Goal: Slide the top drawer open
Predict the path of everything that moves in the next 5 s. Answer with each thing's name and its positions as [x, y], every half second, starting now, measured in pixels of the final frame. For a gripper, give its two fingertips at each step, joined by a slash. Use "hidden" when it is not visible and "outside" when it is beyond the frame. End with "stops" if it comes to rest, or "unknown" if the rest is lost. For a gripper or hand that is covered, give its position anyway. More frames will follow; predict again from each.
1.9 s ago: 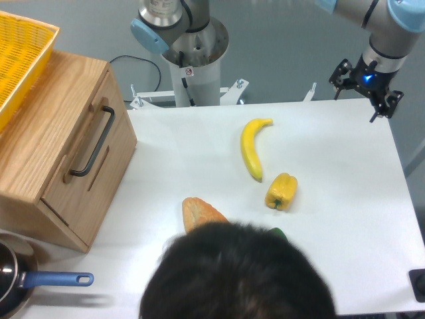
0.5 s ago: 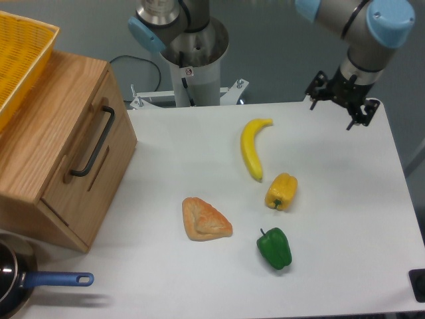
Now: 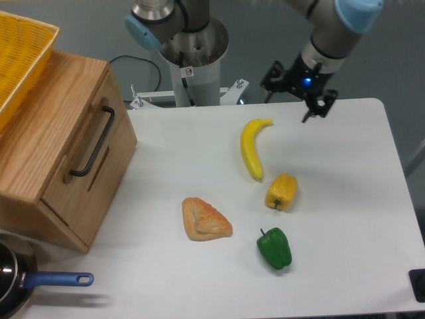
gripper: [304, 119]/[269, 102] [253, 107]/[218, 89] [224, 110]/[188, 94] [201, 132]/[162, 119] [164, 139]/[124, 126] [142, 150]/[101, 136] [132, 150]/[91, 137] [131, 151]/[90, 138] [131, 152]/[91, 139] [133, 154]/[93, 142] [135, 156]/[95, 143]

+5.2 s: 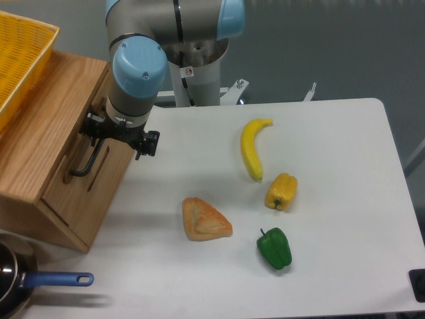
wooden drawer with black handle: [50, 143] [56, 145] [61, 146] [69, 148] [76, 150] [84, 152] [93, 154] [101, 157] [107, 158] [112, 160] [115, 161]
gripper: [136, 155]/[96, 143] [143, 157]/[103, 145] [151, 157]/[111, 145] [159, 157]/[121, 144] [169, 156]/[130, 144] [180, 156]/[141, 145] [190, 157]/[151, 146] [197, 161]/[157, 151] [205, 161]/[166, 150] [211, 161]/[171, 150] [215, 161]/[175, 150]

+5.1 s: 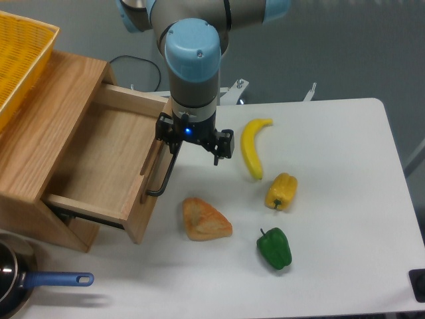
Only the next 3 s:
gripper: [216, 161]/[176, 150] [216, 161]/[176, 151] [220, 161]/[180, 149] [225, 160]/[185, 148] [223, 154]/[183, 142] [242, 145]/[201, 134] [294, 134]/[255, 118]

